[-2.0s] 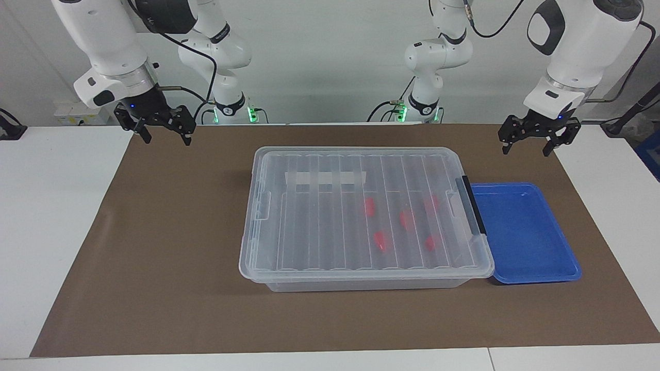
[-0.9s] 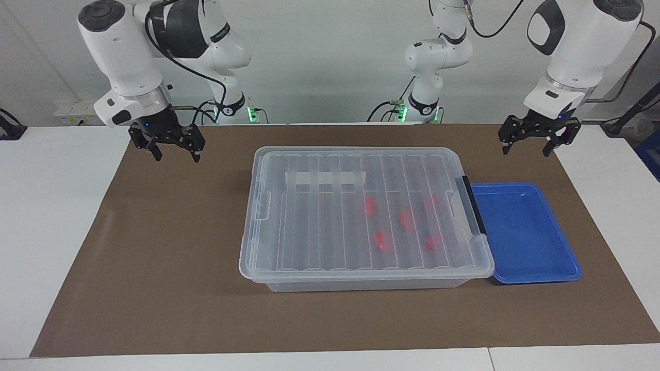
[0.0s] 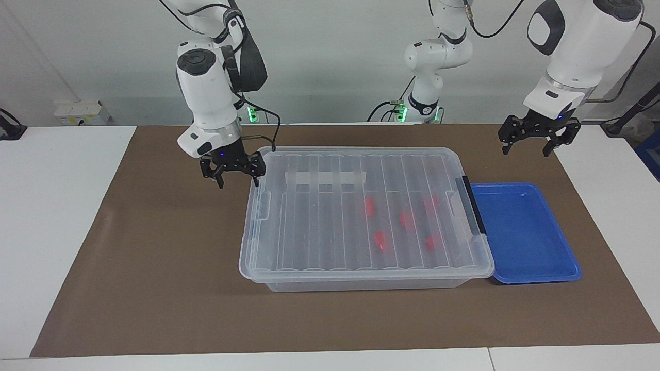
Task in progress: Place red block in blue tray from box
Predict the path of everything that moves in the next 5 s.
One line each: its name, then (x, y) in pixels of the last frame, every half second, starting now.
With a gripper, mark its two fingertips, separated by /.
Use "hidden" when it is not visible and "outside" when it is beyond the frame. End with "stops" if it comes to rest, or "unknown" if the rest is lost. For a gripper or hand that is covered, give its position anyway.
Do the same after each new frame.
clear plastic box lid: (362, 210) (361, 210) (354, 210) (332, 210) (297, 210) (281, 210) (274, 210) stops
robot's left gripper: (508, 151)/(546, 152) (508, 151)/(546, 152) (508, 151)/(546, 152) (508, 151)/(546, 152) (508, 151)/(546, 152) (508, 151)/(546, 152) (506, 149)/(543, 150) (500, 142)/(537, 144) (472, 149)/(507, 147) (410, 186)/(442, 183) (400, 211)/(428, 208)
robot's right gripper: (226, 186)/(259, 185) (223, 187)/(255, 187) (215, 189)/(247, 189) (189, 193)/(222, 192) (164, 196)/(197, 191) (149, 197)/(183, 190) (143, 196)/(177, 189) (140, 196)/(174, 189) (136, 191)/(172, 187) (150, 171)/(185, 172) (142, 147)/(179, 151)

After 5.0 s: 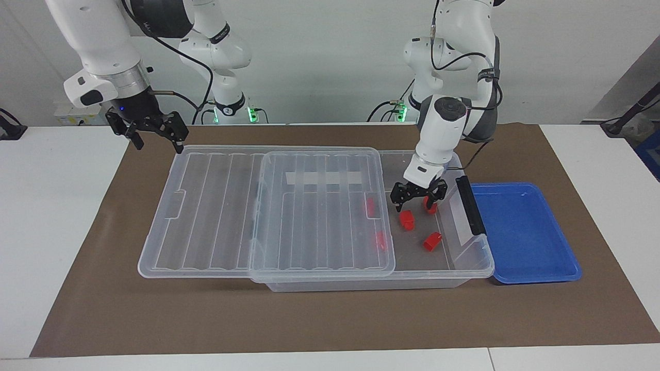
clear plastic box lid: (270, 210) (270, 210) (270, 210) (270, 210) (270, 210) (270, 210) (270, 210) (278, 210) (301, 210) (336, 210) (354, 210)
red block: (406, 220) (406, 220) (406, 219) (410, 219) (439, 183) (521, 186) (532, 218) (533, 225) (523, 231) stops
robot's left gripper: (400, 211)/(428, 208) (391, 222)/(418, 221) (395, 225)/(414, 224) (404, 223)/(414, 222) (435, 183)/(447, 181) (521, 186)/(535, 187) (523, 223)/(535, 224) (523, 231)/(534, 232) (516, 235)/(527, 235) stops
robot's right gripper: (142, 147)/(179, 151) (150, 146)/(187, 150) (152, 146)/(188, 150) (152, 142)/(189, 146) (152, 147)/(186, 151) (153, 179)/(156, 179) (147, 194)/(147, 194) (159, 200)/(159, 200) (186, 200)/(186, 200) (225, 196)/(226, 196) (244, 192)/(244, 192)

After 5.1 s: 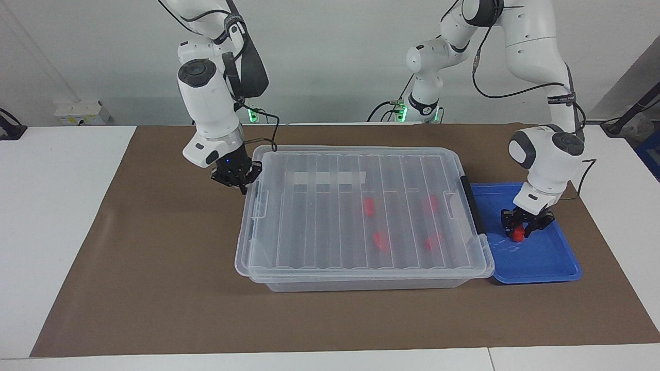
robot's left gripper: (511, 236)/(527, 236) (515, 229)/(537, 230) (505, 174)/(543, 179) (465, 145)/(503, 151) (451, 146)/(490, 152) (438, 155)/(476, 161) (436, 164)/(473, 171) (440, 165)/(477, 171) (445, 165)/(482, 168) (470, 161)/(507, 162) (485, 158)/(521, 159)
robot's right gripper: (245, 192)/(245, 192) (248, 193)/(249, 193) (240, 192)/(240, 192) (188, 189)/(207, 189) (145, 156)/(183, 158) (148, 136)/(186, 138) (154, 131)/(191, 133) stops

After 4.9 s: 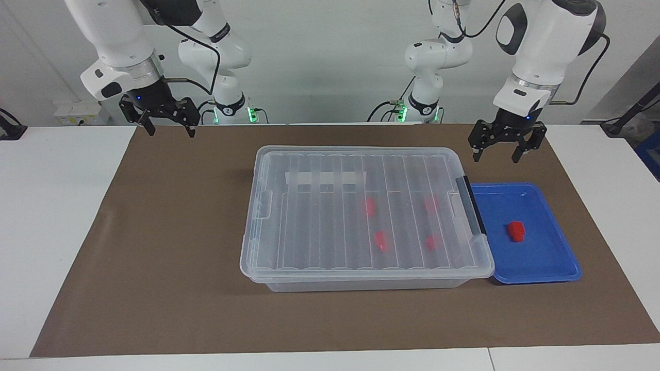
robot's left gripper: (478, 159)/(514, 160) (504, 152)/(541, 155) (452, 149)/(489, 153) (461, 150)/(497, 153) (465, 151)/(502, 154) (481, 153)/(517, 154) stops

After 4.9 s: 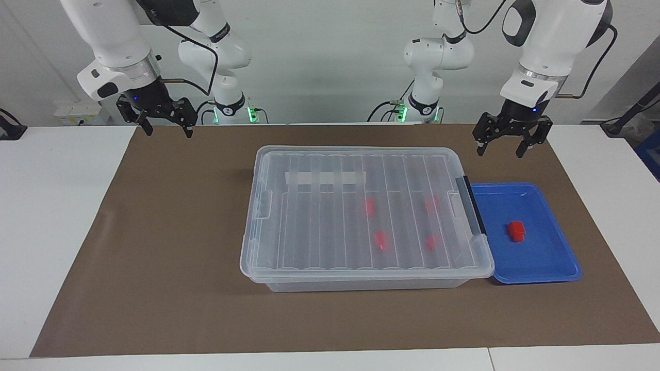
robot's left gripper: (483, 153)/(519, 154) (482, 153)/(518, 155) (482, 153)/(518, 154) (482, 153)/(519, 154) (482, 153)/(519, 154) (485, 153)/(521, 154) (494, 143)/(531, 144) (495, 136)/(533, 136) stops

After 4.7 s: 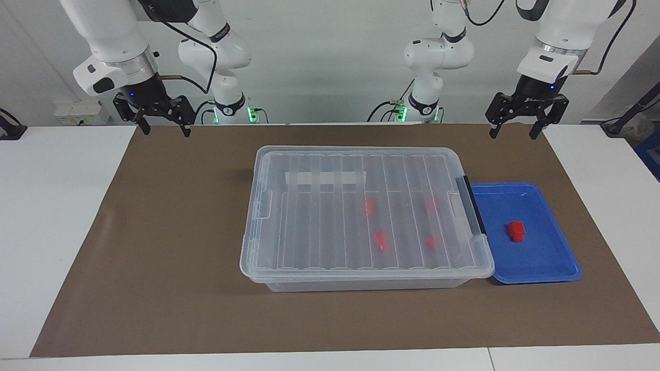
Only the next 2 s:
robot's left gripper: (496, 135)/(533, 136) (497, 135)/(534, 135) (498, 130)/(534, 130) (494, 123)/(528, 123) (494, 120)/(529, 120)

